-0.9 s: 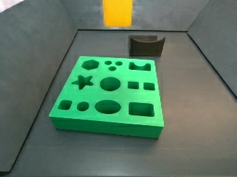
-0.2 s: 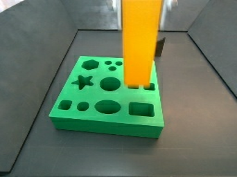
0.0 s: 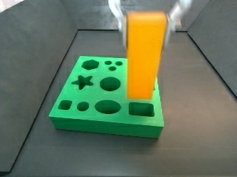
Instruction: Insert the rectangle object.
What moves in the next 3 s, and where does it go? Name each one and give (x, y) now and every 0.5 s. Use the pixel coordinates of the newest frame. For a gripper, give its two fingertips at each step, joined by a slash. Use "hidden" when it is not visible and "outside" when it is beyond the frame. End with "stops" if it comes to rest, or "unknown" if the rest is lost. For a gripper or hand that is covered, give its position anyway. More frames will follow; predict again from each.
orange rectangular block: (145, 54) (146, 68) (149, 72) (143, 73) (143, 74) (141, 74) (138, 76)
green shape-sorter board: (110, 96) (110, 96) (110, 96) (106, 95) (104, 95) stops
robot gripper: (125, 48)/(165, 48) (128, 64)/(166, 64) (130, 68)/(169, 69) (124, 69)/(163, 70) (123, 70)/(162, 71) (122, 69)/(160, 71) (119, 70)/(156, 73)

